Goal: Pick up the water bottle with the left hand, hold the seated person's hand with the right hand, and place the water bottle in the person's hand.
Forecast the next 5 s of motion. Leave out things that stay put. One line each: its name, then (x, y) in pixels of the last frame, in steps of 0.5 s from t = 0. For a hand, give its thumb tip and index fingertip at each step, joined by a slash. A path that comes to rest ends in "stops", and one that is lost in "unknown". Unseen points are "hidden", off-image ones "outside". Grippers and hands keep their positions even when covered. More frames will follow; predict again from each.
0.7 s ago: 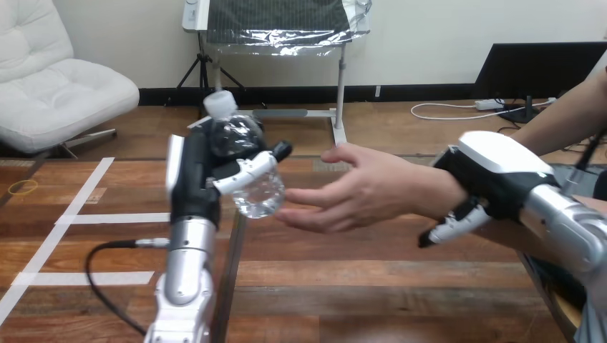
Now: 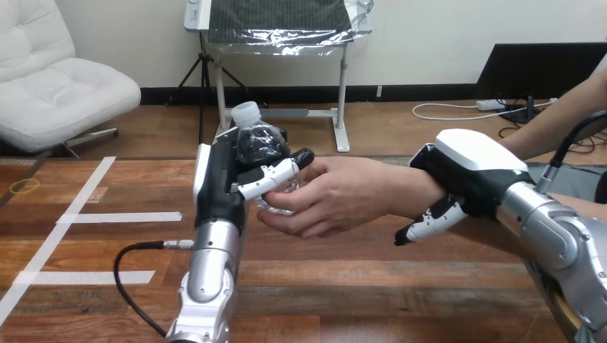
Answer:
clear water bottle with white cap: (267, 161) (269, 159) (272, 157) (275, 153) (279, 150) (283, 146) (287, 144) (293, 142) (299, 140) (303, 141) (306, 143)
left robot hand: (309, 154)/(284, 135) (313, 151)/(287, 132) (317, 147)/(291, 129) (320, 143)/(295, 125) (323, 139)/(299, 120) (327, 136)/(303, 116) (332, 136)/(308, 114) (334, 128)/(310, 103) (327, 107)/(306, 81) (305, 84)/(300, 66) (294, 82)/(297, 66)
right robot hand: (397, 239)/(412, 174) (392, 239)/(406, 174) (388, 238)/(401, 174) (388, 236)/(400, 173) (388, 235)/(400, 172) (389, 234)/(400, 171) (392, 236)/(404, 172) (391, 237)/(405, 172) (383, 235)/(401, 172) (377, 227)/(396, 174) (379, 219)/(392, 174)
person's hand: (302, 168)/(265, 197) (300, 169)/(263, 197) (299, 170)/(262, 197) (303, 167)/(265, 195) (306, 164)/(268, 194) (309, 161)/(271, 192) (312, 160)/(273, 190) (315, 160)/(276, 186) (319, 158)/(279, 180) (323, 157)/(279, 173) (326, 159)/(282, 174)

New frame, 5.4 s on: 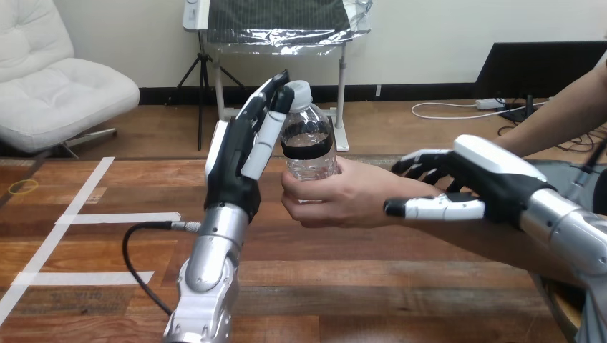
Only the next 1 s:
left robot hand: (286, 89)/(285, 72) (286, 97)/(280, 78) (278, 99)/(274, 74)
right robot hand: (386, 207)/(392, 171) (396, 176)/(404, 135) (413, 151)/(415, 104)

